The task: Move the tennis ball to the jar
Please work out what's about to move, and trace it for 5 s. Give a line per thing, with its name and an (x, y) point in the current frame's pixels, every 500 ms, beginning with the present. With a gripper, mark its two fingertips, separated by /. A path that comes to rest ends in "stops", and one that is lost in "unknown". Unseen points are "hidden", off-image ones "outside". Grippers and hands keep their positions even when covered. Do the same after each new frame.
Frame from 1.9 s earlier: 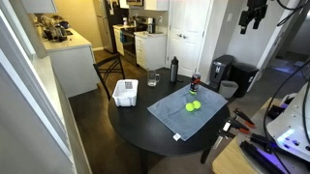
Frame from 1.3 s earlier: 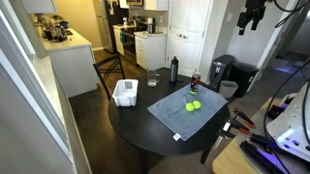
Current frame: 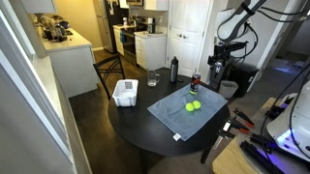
gripper: (223, 66)/(212, 70) (213, 70)/(204, 73) (213, 70)/(203, 73) (205, 79)/(197, 83) (200, 89)/(195, 92) (197, 96)/(192, 101) (196, 100)/(191, 105) (191, 98)/(189, 103) (189, 103)/(191, 108) (195, 102)/(201, 105) (192, 97)/(200, 101)

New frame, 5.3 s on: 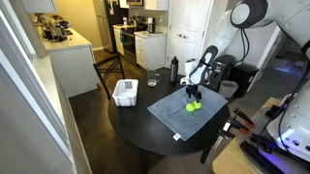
yellow-green tennis ball: (190, 107) (190, 107) (191, 108) (191, 108) (189, 105) (188, 95) (189, 82) (192, 75) (197, 71) (200, 70) (198, 74)
gripper: (190, 98)/(198, 103) (190, 102)/(197, 107) (189, 105)/(196, 110) (190, 106)/(195, 109) (189, 104)/(193, 107) (187, 90)/(190, 94) (189, 79)/(192, 84) (192, 71)/(193, 76) (199, 68)/(199, 72) (202, 67)/(202, 72) (202, 67)/(202, 72)

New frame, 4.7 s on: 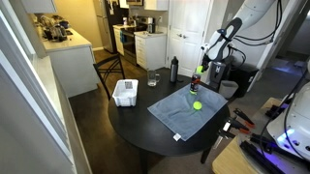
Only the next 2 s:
yellow-green tennis ball: (200, 70) (197, 78) (193, 87) stops

